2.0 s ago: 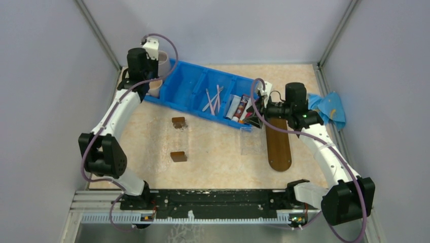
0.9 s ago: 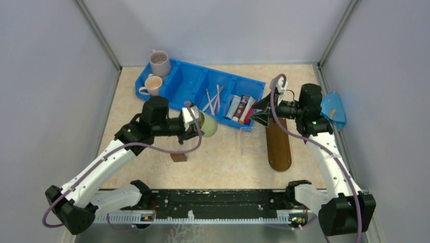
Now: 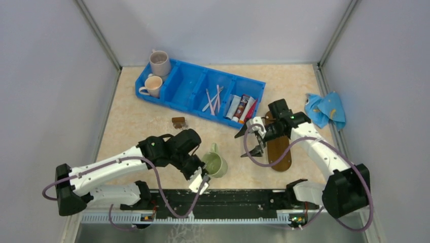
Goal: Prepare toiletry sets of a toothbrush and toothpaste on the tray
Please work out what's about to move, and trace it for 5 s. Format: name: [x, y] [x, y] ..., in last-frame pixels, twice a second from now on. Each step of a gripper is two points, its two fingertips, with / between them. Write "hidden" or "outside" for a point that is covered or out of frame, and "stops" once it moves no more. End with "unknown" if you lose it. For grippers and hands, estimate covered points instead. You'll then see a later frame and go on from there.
light green mug: [215, 164] [215, 164] [216, 166] [216, 170] [217, 171] [222, 170] [230, 161] [234, 150] [235, 146] [234, 145] [233, 143]
robot's left gripper: [207, 175]/[207, 175] [208, 174]/[208, 174] [208, 175]/[208, 175] [208, 177]/[208, 177] [215, 174]/[208, 177] [225, 167]/[214, 185] [227, 154]/[230, 178] [220, 136]/[234, 144] [225, 138]/[230, 140] [227, 138]/[227, 138] [226, 138]/[226, 138]
robot's right gripper: [240, 155]/[234, 138] [234, 158]/[225, 143] [226, 158]/[218, 149] [224, 160]/[219, 156] [224, 158]/[222, 157] [230, 157]/[229, 155] [240, 153]/[239, 151] [248, 142]/[248, 140] [248, 140]/[248, 138] [248, 141]/[248, 138] [244, 145]/[244, 138]

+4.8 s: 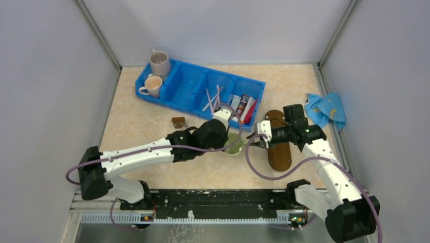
light green mug: [233, 144] [232, 143] [234, 142] [237, 141] [246, 136] [268, 124] [279, 118] stops
robot's left gripper: [227, 138]/[227, 138] [225, 138]/[225, 138] [225, 139]/[225, 139] [223, 133]/[228, 136] [214, 113]/[230, 125] [205, 112]/[220, 128] [203, 114]/[218, 129] stops
robot's right gripper: [247, 144]/[246, 139] [244, 147]/[243, 138] [242, 147]/[241, 141] [243, 145]/[242, 142] [257, 133]/[257, 131] [287, 119]/[288, 116] [289, 118]/[289, 116] [287, 119]/[288, 114] [289, 118]/[290, 109] [293, 116]/[294, 108] [296, 112]/[298, 105]

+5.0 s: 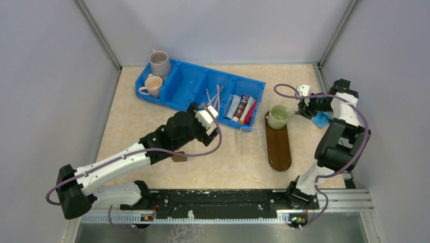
large mauve mug: [160, 63] [160, 63] [160, 63] [160, 63] [160, 63] [160, 63] [160, 64] [159, 64] [157, 61] [180, 85] [203, 125]
robot's left gripper: [203, 114]/[217, 130] [193, 106]/[209, 120] [183, 96]/[200, 104] [172, 68]/[189, 67] [149, 58]/[160, 50] [146, 63]/[153, 57] [149, 65]/[152, 63] [149, 66]/[150, 65] [145, 61]/[146, 60] [171, 80]/[172, 80] [202, 119]/[203, 120]
robot's right gripper: [295, 113]/[297, 106] [288, 112]/[296, 102] [263, 115]/[269, 104] [261, 119]/[267, 108] [257, 120]/[264, 108] [257, 120]/[263, 110] [257, 121]/[263, 110] [257, 121]/[263, 111] [256, 121]/[263, 110] [255, 124]/[261, 112] [254, 135]/[257, 120]

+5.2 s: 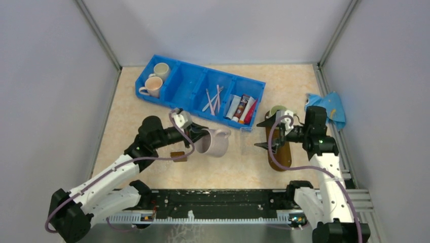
large mauve mug: [213, 142] [221, 148] [225, 148] [228, 150] [228, 152] [230, 157] [230, 156] [231, 155] [229, 154] stops
robot's left gripper: [209, 130]/[210, 131] [224, 143]/[224, 145] [230, 139]/[231, 140] [232, 140]/[232, 141] [232, 140]/[233, 145] [216, 131]/[225, 145] [214, 142]/[225, 145] [221, 149]/[227, 151] [222, 150]/[222, 150] stops
robot's right gripper: [254, 143]/[256, 125] [248, 156]/[247, 138] [244, 160]/[241, 146] [242, 156]/[240, 148] [242, 153]/[242, 150] stops

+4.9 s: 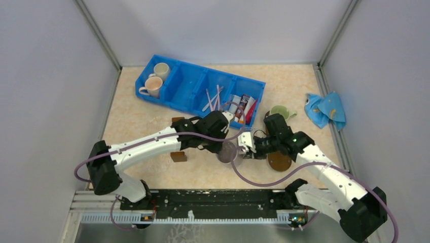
large mauve mug: [228, 152] [236, 147] [261, 134] [275, 133] [278, 142] [280, 145] [280, 146] [281, 147] stops
robot's left gripper: [220, 149]/[220, 149] [216, 136]/[226, 144] [210, 125]/[222, 141] [201, 124]/[215, 140] stops
robot's right gripper: [243, 156]/[242, 153] [250, 151]/[250, 147] [271, 139]/[272, 136] [293, 136]/[294, 133] [289, 150]/[290, 147] [292, 152]/[292, 150] [290, 154]/[291, 152] [292, 155]/[293, 152] [293, 158]/[296, 153] [293, 160]/[297, 151] [298, 158]/[303, 145]

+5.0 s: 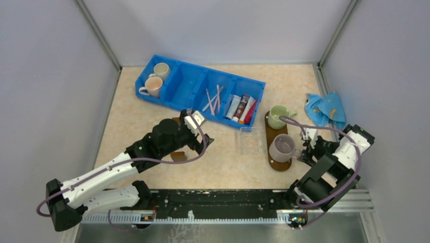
robot's left gripper: [199, 123]/[213, 139] [199, 123]/[213, 138] [199, 123]/[213, 138] [193, 118]/[208, 133] [179, 110]/[196, 120] [164, 98]/[181, 100] [153, 79]/[168, 75] [145, 84]/[153, 75] [143, 89]/[148, 82] [149, 92]/[151, 89] [151, 93]/[152, 93]
robot's right gripper: [297, 158]/[302, 145] [297, 151]/[300, 136] [281, 147]/[282, 130] [255, 141]/[256, 126] [248, 132]/[250, 120] stops

